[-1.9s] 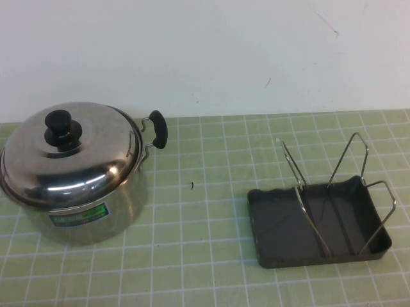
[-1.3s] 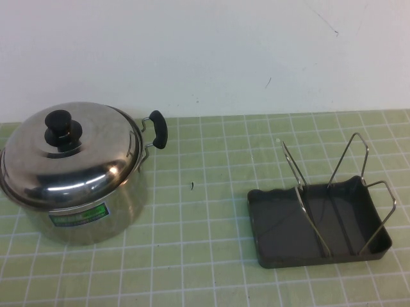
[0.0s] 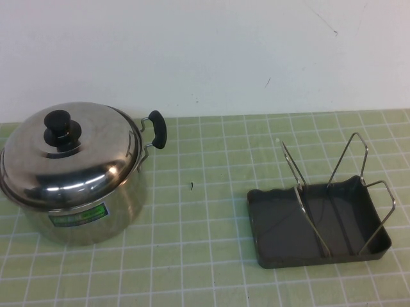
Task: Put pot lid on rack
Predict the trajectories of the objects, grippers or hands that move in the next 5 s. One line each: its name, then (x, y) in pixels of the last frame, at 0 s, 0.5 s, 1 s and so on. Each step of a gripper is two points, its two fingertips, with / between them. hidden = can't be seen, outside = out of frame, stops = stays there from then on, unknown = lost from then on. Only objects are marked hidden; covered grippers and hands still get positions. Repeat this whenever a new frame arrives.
steel pot lid with black knob: (70, 154) (70, 154) (70, 154) (68, 153) (63, 132) (93, 134) (176, 173) (259, 211) (304, 222) (311, 223) (329, 193)
robot's left gripper: outside outside/(18, 132) (37, 106)/(77, 106) (52, 114)/(89, 114) (60, 110)/(81, 109) (1, 29)/(28, 25) (34, 126)/(53, 113) (252, 140)/(273, 156) (292, 133)/(309, 150) (298, 143)/(315, 163) (293, 132)/(310, 150)
robot's right gripper: outside outside outside outside outside outside outside outside outside outside (373, 152)/(370, 155)

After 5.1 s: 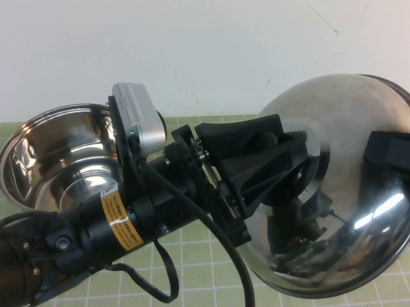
steel pot lid with black knob: (333, 185) (339, 173) (362, 151) (374, 138) (368, 121) (356, 96) (350, 85) (343, 75) (339, 95) (335, 137) (329, 141)
robot's left gripper: (291, 130)/(308, 148) (278, 124)/(305, 144) (210, 100)/(235, 114) (97, 111)/(97, 111) (87, 117)/(87, 117) (84, 145)/(84, 145) (74, 146)/(74, 146) (64, 142)/(65, 142) stops
robot's right gripper: (371, 147)/(368, 149) (367, 146)/(367, 146) (368, 143)/(368, 142) (378, 128)/(379, 128) (352, 126)/(353, 126) (350, 89)/(350, 89) (304, 128)/(304, 128) (303, 108)/(303, 108) (329, 106)/(329, 106) (318, 125)/(319, 125) (310, 115)/(311, 115)

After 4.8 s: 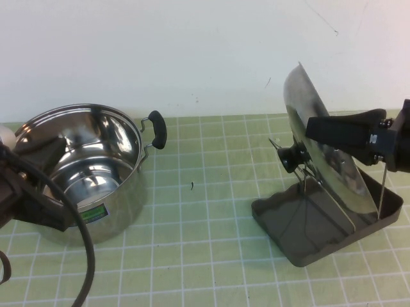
steel pot lid with black knob: (329, 142) (329, 140) (341, 128) (346, 125) (341, 136) (338, 147) (334, 153) (331, 156) stops
dark lid rack with wire holders: (325, 207) (319, 208) (311, 209) (307, 210) stops
robot's left gripper: (64, 142)/(65, 143) (64, 144)/(64, 144) (64, 144)/(64, 144) (65, 145)/(65, 145) (66, 146)/(66, 146) (67, 146)/(67, 146) (67, 146)/(67, 146) (33, 137)/(34, 137) outside outside outside
robot's right gripper: (310, 132)/(312, 132) (308, 115)/(309, 116) (329, 87)/(330, 87) (345, 104)/(345, 105) (342, 108)/(343, 108) (330, 119)/(331, 119) (324, 115)/(327, 117) (409, 75)/outside outside outside outside

